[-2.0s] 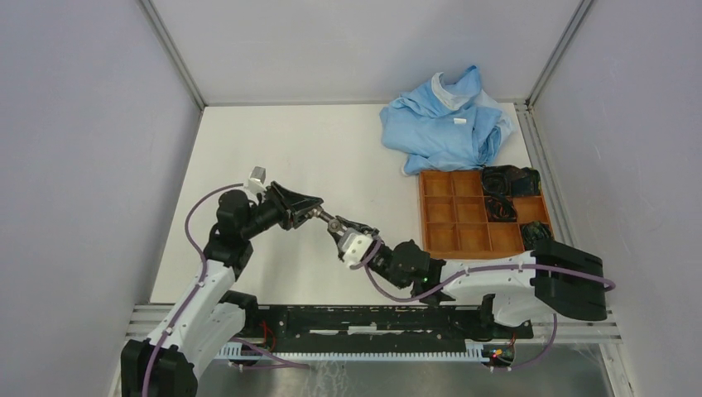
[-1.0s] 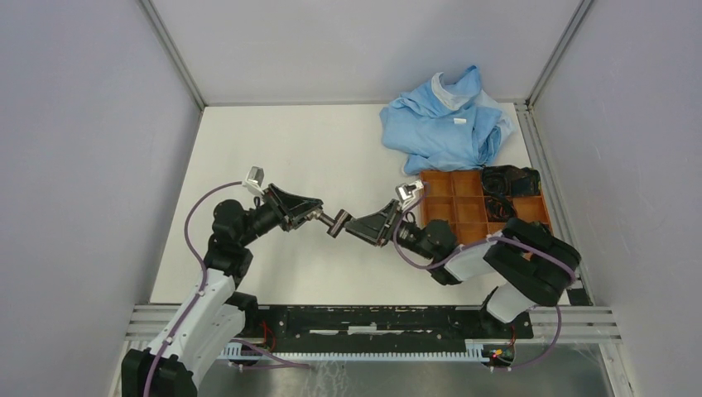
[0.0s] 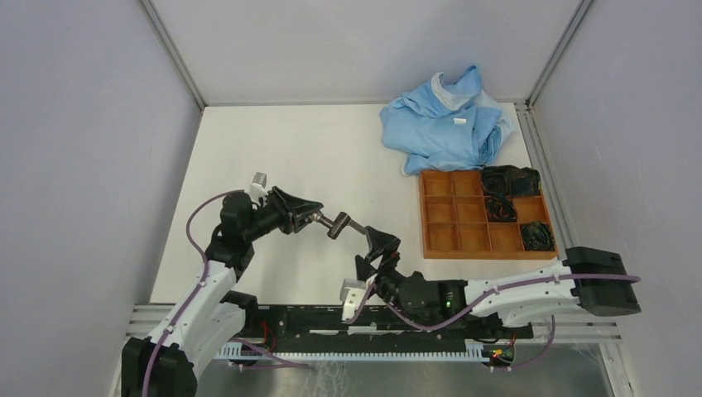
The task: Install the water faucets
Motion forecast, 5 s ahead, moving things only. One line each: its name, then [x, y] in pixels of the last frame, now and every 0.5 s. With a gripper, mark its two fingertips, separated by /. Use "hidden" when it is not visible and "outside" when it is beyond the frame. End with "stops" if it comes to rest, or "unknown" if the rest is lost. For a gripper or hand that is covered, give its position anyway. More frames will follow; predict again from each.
dark metal faucet: [341, 225] [341, 225] [340, 225] [335, 227] [327, 228] [324, 235] [329, 239] [329, 239] [327, 241] [323, 244] [322, 244]
robot's right gripper: [356, 254]/[365, 227] [345, 235]/[349, 218] [335, 222]/[336, 220] [333, 225]/[337, 218] [321, 224]/[324, 221] [324, 236]/[325, 230] [351, 240]/[371, 216] [336, 251]/[355, 221] [323, 232]/[329, 226] [322, 236]/[323, 237] [335, 236]/[334, 242]

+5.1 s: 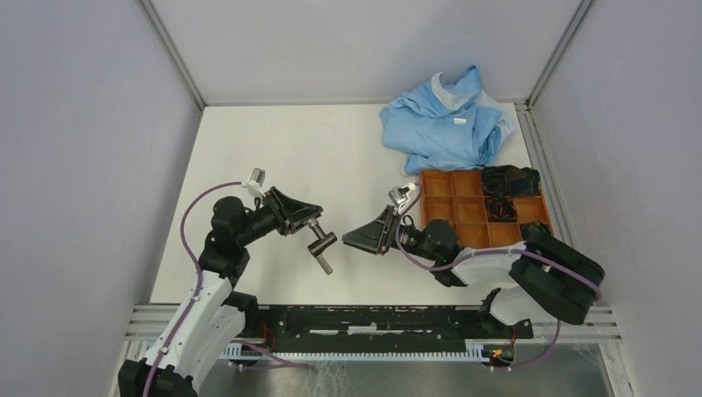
robot's right gripper: [342, 238]/[343, 241] [348, 253]/[366, 226] [334, 278]/[343, 252] [320, 253]/[328, 234] [316, 239]/[320, 232] [320, 229]/[327, 221] [319, 231]/[321, 229] [346, 237]/[352, 229] [329, 263]/[350, 229] [324, 260]/[328, 241] [320, 235]/[322, 231]

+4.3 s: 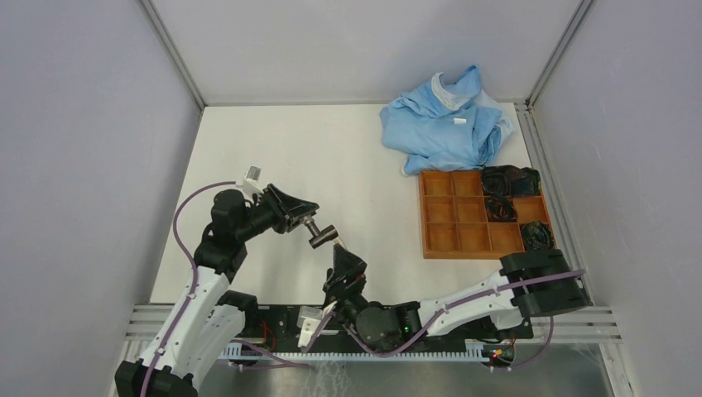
dark metal faucet: [325, 237] [323, 238] [320, 236] [326, 233] [323, 237] [322, 238] [322, 238] [322, 238] [322, 235] [328, 226] [329, 220]
robot's right gripper: [328, 266]/[334, 244] [321, 237]/[324, 229] [319, 233]/[321, 230] [322, 233]/[326, 228] [315, 230]/[316, 235] [336, 226]/[354, 208] [341, 265]/[351, 237] [329, 248]/[328, 234] [320, 233]/[322, 227] [323, 225]/[329, 216] [317, 218]/[319, 221]

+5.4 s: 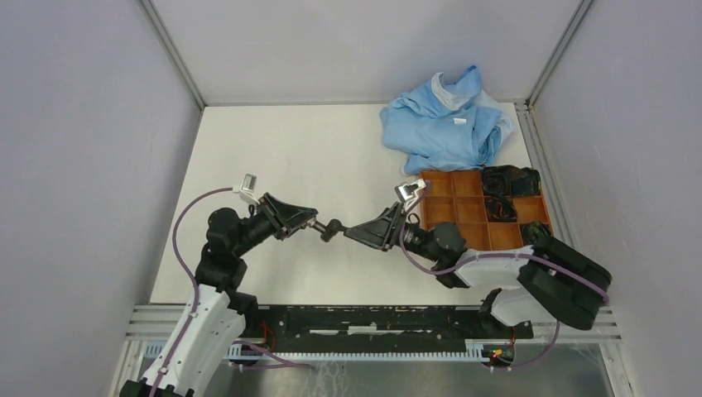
silver pipe fitting: [306, 220] [306, 219] [306, 221] [305, 222] [304, 225] [305, 220] [307, 217] [308, 215] [309, 213] [311, 210] [309, 204]
robot's left gripper: [314, 212]/[316, 209] [314, 213]/[316, 208] [313, 214]/[316, 209] [312, 213]/[315, 209] [311, 217]/[314, 213] [312, 212]/[315, 208] [312, 208]/[315, 204] [314, 211]/[318, 206] [316, 208]/[320, 203] [320, 204]/[323, 200] [318, 196]/[321, 192]
robot's right gripper: [346, 232]/[344, 233] [341, 250]/[358, 224] [330, 247]/[349, 215] [322, 223]/[328, 214] [320, 229]/[325, 223] [344, 214]/[363, 195] [345, 258]/[359, 227] [336, 243]/[337, 232] [328, 224]/[329, 218] [328, 224]/[333, 218] [325, 218]/[330, 210]

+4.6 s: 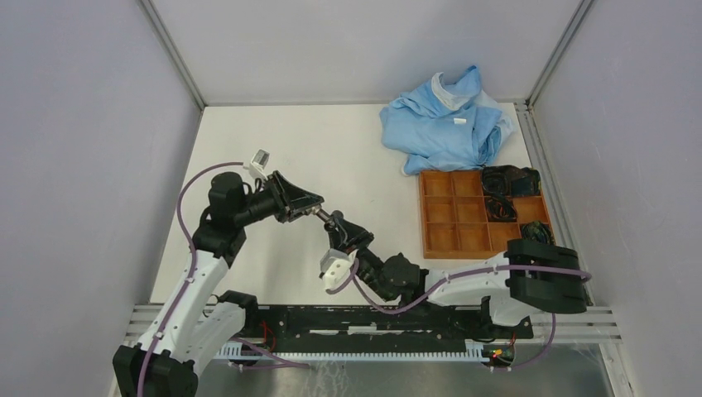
dark metal faucet: [333, 222] [326, 222] [326, 231] [320, 236] [316, 225] [315, 229] [316, 228] [319, 221] [320, 213] stops
silver pipe fitting: [311, 208] [308, 202] [310, 208] [306, 214] [305, 203] [306, 205] [306, 206] [307, 203] [303, 196] stops
robot's left gripper: [320, 203]/[323, 199] [318, 194]/[320, 191] [318, 200]/[321, 197] [314, 209]/[317, 204] [315, 200]/[318, 195] [316, 204]/[319, 199] [316, 205]/[319, 200] [319, 199]/[320, 194] [313, 187]/[314, 183] stops
robot's right gripper: [328, 222]/[333, 215] [324, 217]/[328, 211] [326, 212]/[325, 213] [345, 225]/[364, 197] [346, 245]/[353, 219] [320, 234]/[317, 222] [309, 229]/[309, 224] [312, 222]/[319, 213] [315, 212]/[320, 207] [336, 239]/[350, 224] [342, 247]/[358, 219]

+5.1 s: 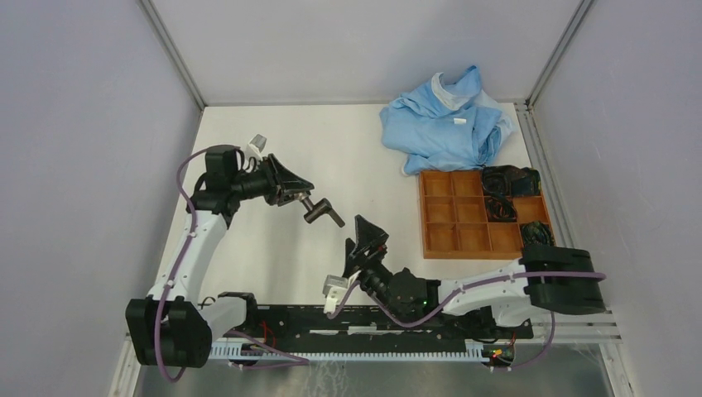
dark metal faucet: [321, 211] [320, 213] [318, 216] [318, 221] [318, 225] [318, 225] [318, 225] [318, 225] [316, 226] [311, 228] [306, 230]
robot's right gripper: [346, 237]/[355, 216] [313, 226]/[307, 222] [305, 221]/[304, 219] [313, 213]/[320, 204] [322, 199]/[333, 187] [331, 233]/[350, 203] [352, 228]/[343, 220] [325, 222]/[317, 221] [319, 224]/[317, 222] [310, 230]/[312, 223] [310, 216]/[319, 204]

